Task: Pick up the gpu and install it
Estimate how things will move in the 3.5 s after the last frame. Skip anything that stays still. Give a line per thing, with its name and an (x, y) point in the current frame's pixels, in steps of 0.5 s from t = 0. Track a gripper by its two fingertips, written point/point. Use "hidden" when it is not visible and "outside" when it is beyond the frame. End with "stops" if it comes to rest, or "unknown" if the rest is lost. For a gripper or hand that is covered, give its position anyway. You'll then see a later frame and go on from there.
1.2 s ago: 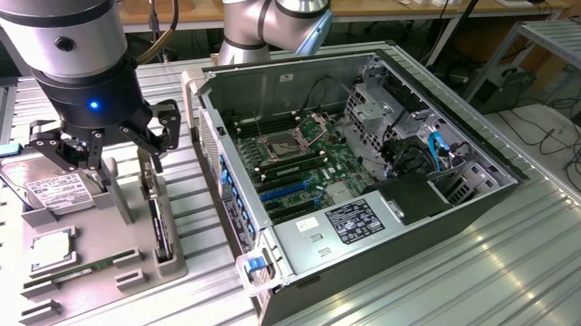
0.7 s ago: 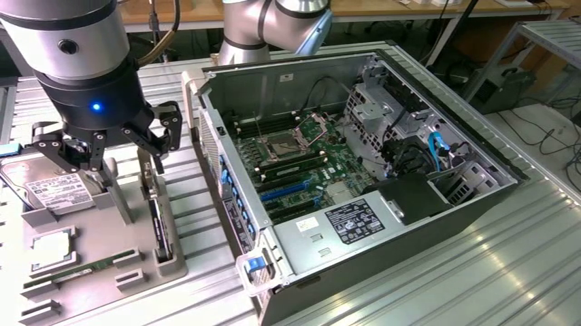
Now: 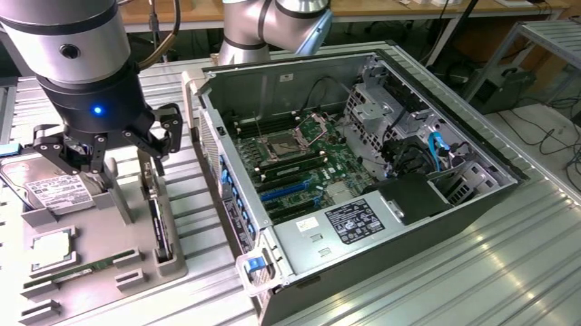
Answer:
gripper: (159, 172)/(113, 183) (159, 174)/(113, 185) (160, 176)/(114, 187) (160, 177)/(115, 189) (161, 179)/(116, 191) (161, 181)/(117, 193) stops

